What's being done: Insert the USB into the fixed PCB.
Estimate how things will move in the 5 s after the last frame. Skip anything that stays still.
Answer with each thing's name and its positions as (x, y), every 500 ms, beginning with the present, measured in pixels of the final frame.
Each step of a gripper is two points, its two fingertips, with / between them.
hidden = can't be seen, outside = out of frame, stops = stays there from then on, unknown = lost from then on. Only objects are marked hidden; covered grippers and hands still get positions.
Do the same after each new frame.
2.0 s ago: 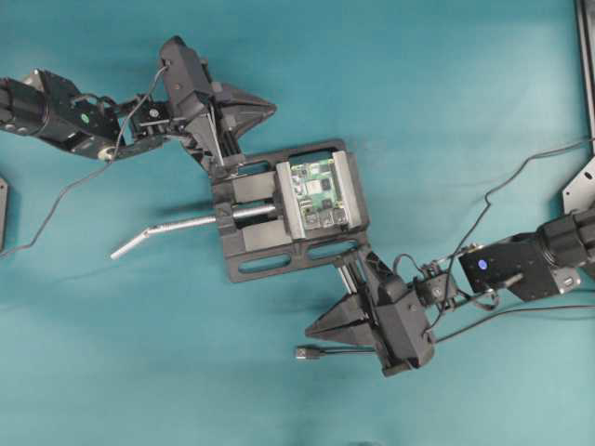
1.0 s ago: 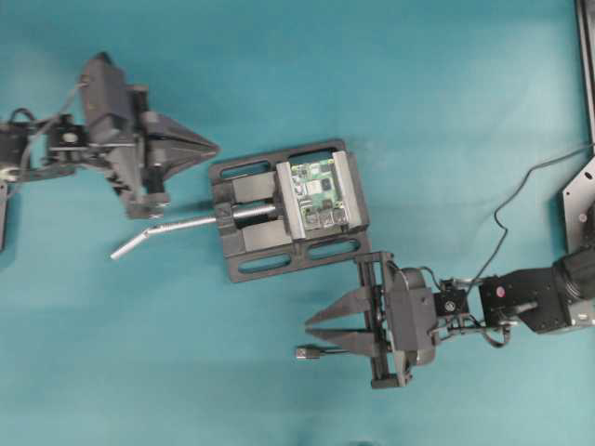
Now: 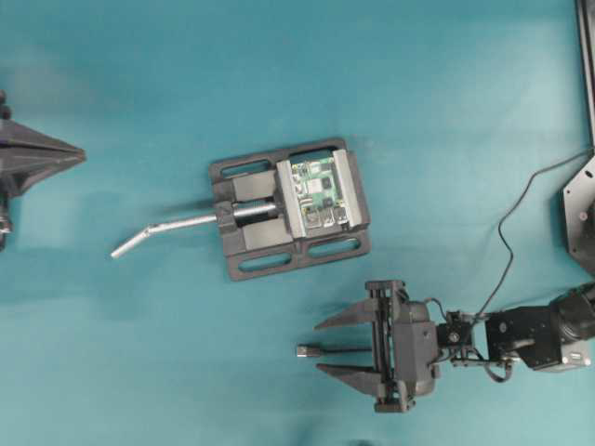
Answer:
black USB plug: (311, 352) (311, 352) (311, 352) (311, 352) (310, 354) (310, 359) (309, 360) (300, 321) (315, 283) (326, 266) (342, 265)
robot's left gripper: (77, 162)/(78, 169) (68, 165)/(69, 171) (67, 159)/(68, 166) (69, 165)/(70, 171) (66, 164)/(67, 170) stops
robot's right gripper: (321, 381)/(319, 331) (318, 380)/(318, 331) (315, 382)/(315, 334) (320, 382)/(319, 339) (324, 371)/(324, 350) (324, 370)/(324, 354) (320, 367)/(321, 351) (307, 331)/(312, 315) (321, 292)/(331, 280) (324, 279)/(337, 271) (344, 275)/(360, 271)

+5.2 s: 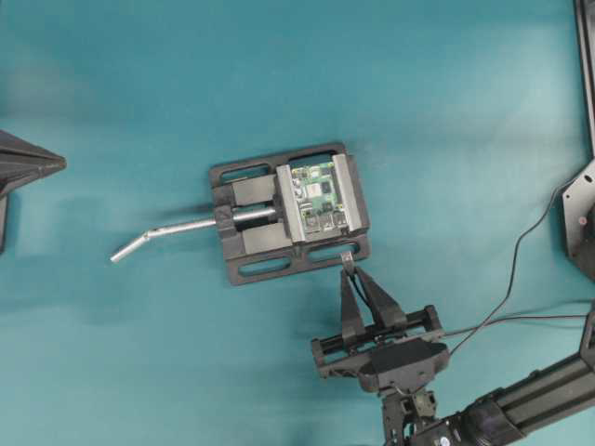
black USB plug: (349, 265) (350, 264) (347, 257) (345, 249) (344, 243) (345, 238) (345, 237) (345, 236) stops
robot's right gripper: (344, 275)/(360, 271) (345, 274)/(361, 270) (343, 269)/(359, 266) (341, 262)/(357, 259) (340, 255)/(356, 252) (340, 248)/(356, 245) (339, 248)/(355, 245) (339, 246)/(355, 243) (339, 245)/(355, 242) (339, 243)/(354, 240) (337, 238)/(353, 235)

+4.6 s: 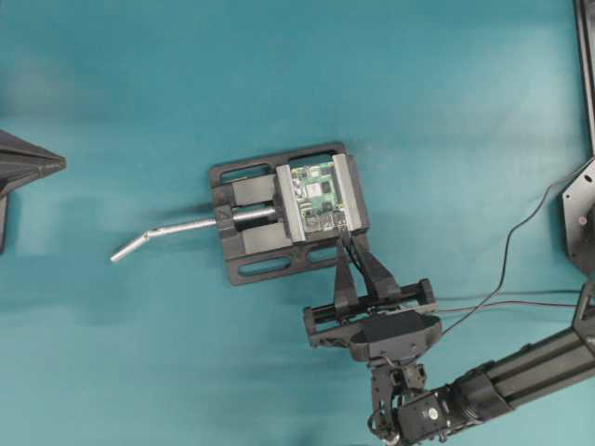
robot's right gripper: (339, 243)/(355, 240) (337, 238)/(352, 235) (334, 236)/(350, 232) (334, 235)/(350, 232) (334, 235)/(350, 232) (327, 233)/(354, 227) (331, 252)/(357, 245) (330, 261)/(361, 251) (335, 258)/(376, 245) (345, 264)/(381, 238) (394, 216)/(424, 184)

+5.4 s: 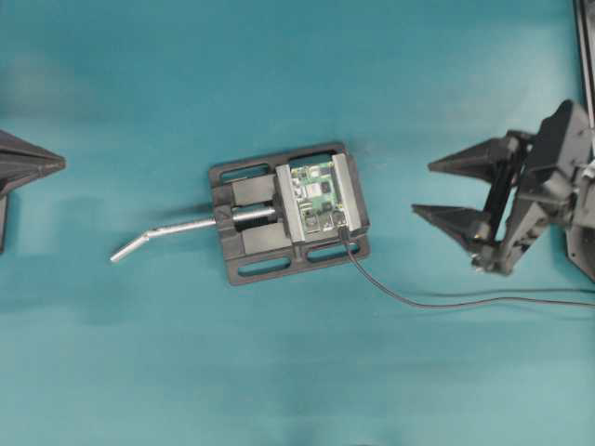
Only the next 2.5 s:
robot's right gripper: (419, 204)/(438, 158) (466, 208)/(471, 158) (516, 221)/(510, 169) (516, 230)/(511, 174) (523, 226)/(518, 170) (523, 226)/(518, 169)

